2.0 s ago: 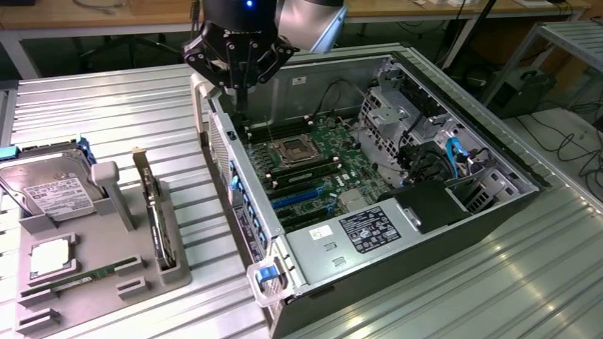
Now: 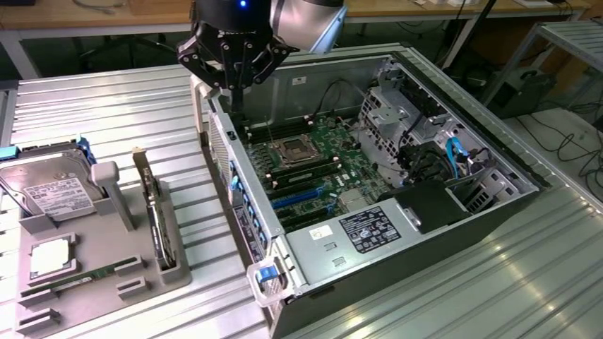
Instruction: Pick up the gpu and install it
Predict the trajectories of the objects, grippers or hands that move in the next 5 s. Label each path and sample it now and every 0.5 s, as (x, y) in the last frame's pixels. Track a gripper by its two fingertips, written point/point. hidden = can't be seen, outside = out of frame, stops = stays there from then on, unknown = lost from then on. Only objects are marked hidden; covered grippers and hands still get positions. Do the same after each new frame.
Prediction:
gripper: (237, 108)/(236, 108) (235, 108)/(235, 108) (234, 108)/(234, 108) (233, 108)/(233, 109) (232, 109)/(232, 109) (231, 109)/(231, 109) (230, 109)/(230, 109) (229, 110)/(228, 110) (227, 110)/(226, 110) stops

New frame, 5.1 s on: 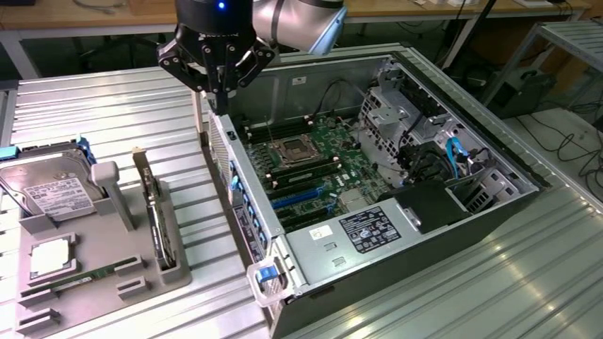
gripper: (222, 112)/(222, 112) (221, 112)/(220, 112) (219, 113)/(218, 113) (217, 115)/(216, 115) (214, 115)/(214, 115) (211, 116)/(211, 116) (209, 117)/(208, 117) (206, 118)/(205, 118) (203, 119)/(202, 119) (196, 121)/(195, 121) (187, 123)/(187, 123)

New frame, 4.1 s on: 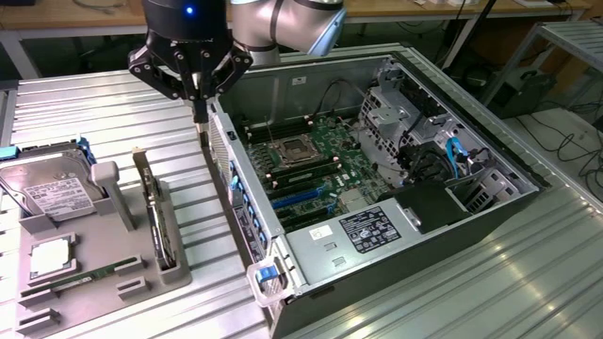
gripper: (201, 119)/(201, 119) (194, 121)/(194, 121) (186, 124)/(185, 124) (179, 126)/(179, 126) (172, 127)/(172, 127) (166, 129)/(166, 129) (158, 130)/(158, 130) (151, 131)/(150, 131) (142, 133)/(142, 133) (134, 134)/(133, 135) (125, 136)/(125, 136)

